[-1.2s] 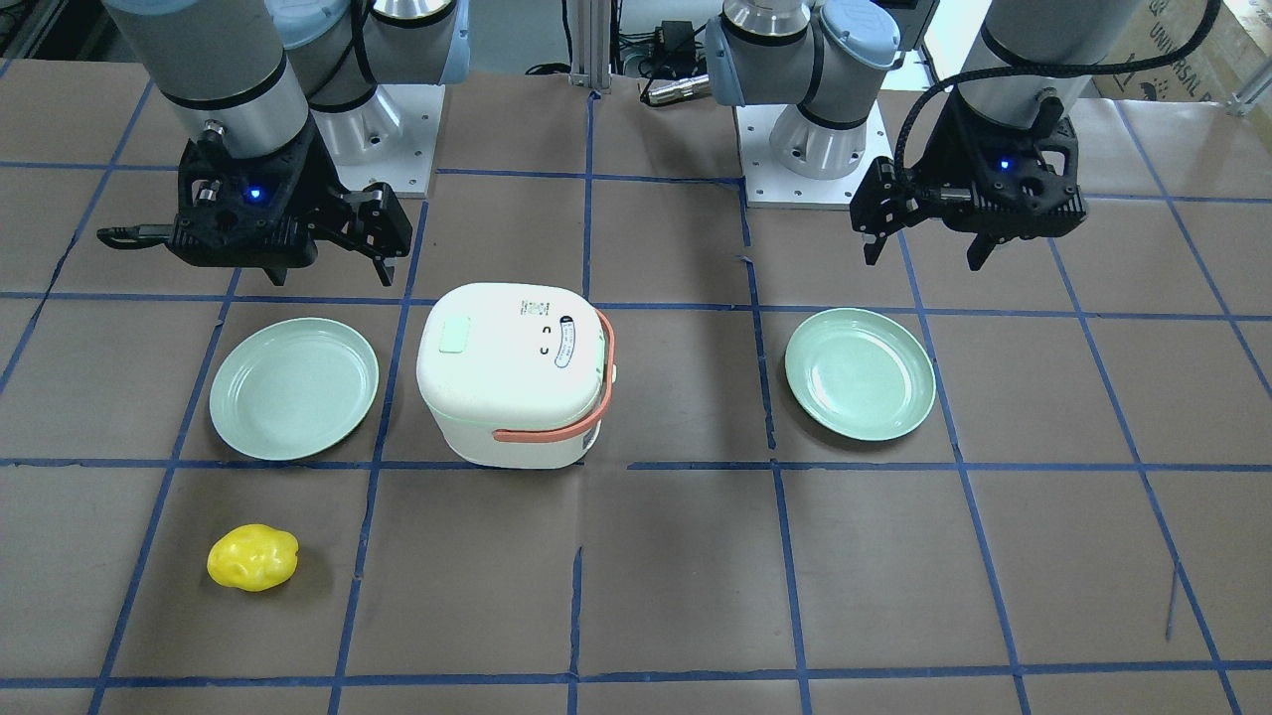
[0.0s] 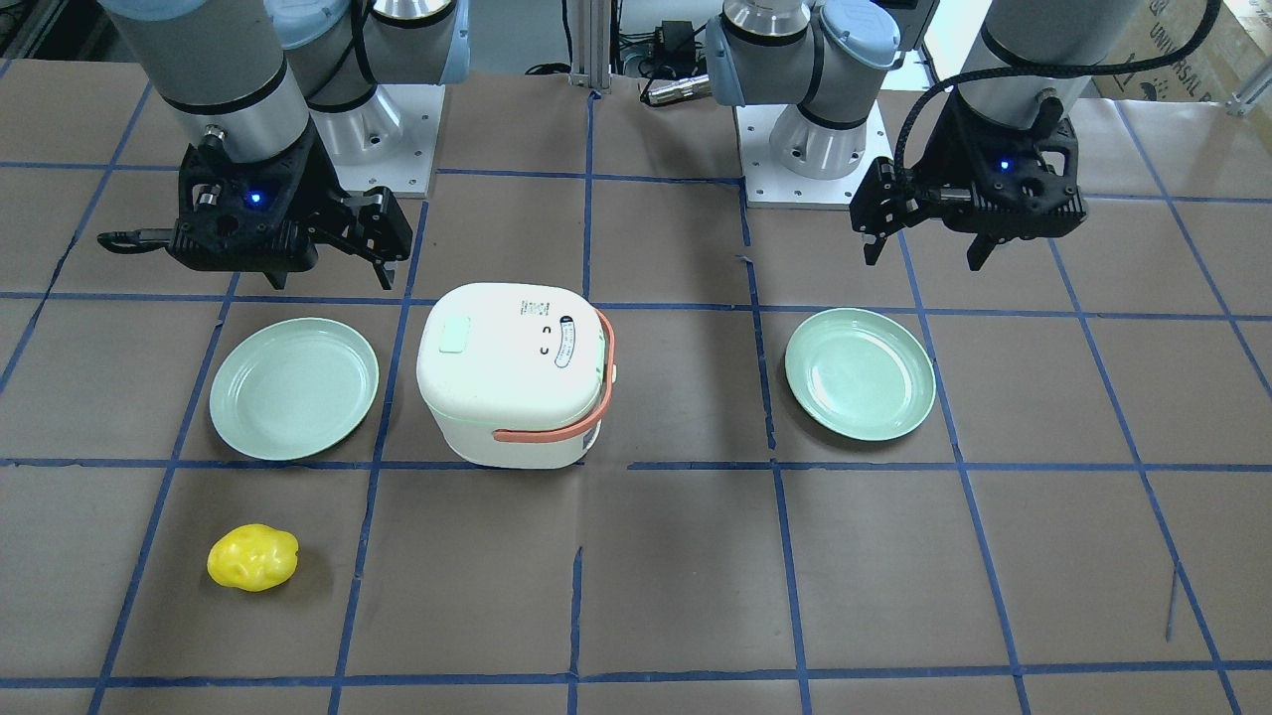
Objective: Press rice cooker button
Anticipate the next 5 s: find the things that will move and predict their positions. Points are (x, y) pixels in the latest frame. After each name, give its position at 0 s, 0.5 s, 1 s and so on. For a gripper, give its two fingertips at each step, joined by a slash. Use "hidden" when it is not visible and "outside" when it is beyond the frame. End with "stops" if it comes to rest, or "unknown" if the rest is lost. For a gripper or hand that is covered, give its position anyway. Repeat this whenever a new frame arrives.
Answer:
robot's right gripper: (385, 282)/(285, 284) (384, 282)/(284, 284) (388, 278)/(289, 280) (408, 272)/(309, 270) (461, 280)/(372, 275) (453, 295)/(440, 294) (458, 307)/(457, 307) (455, 317)/(454, 317) (454, 323)/(453, 323) stops

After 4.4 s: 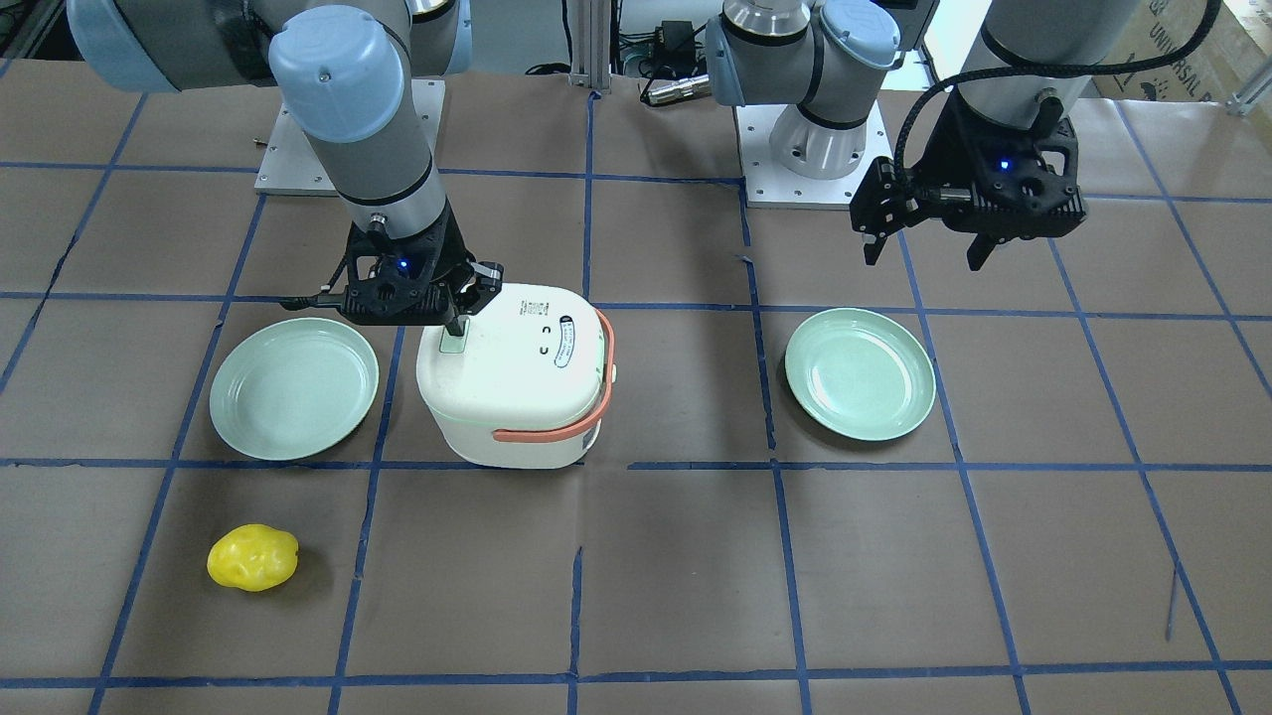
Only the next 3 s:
robot's right gripper: (456, 327)/(456, 327) (456, 329)/(455, 329) (442, 319)/(418, 319) (391, 309)/(295, 305) (369, 300)/(264, 300) stops

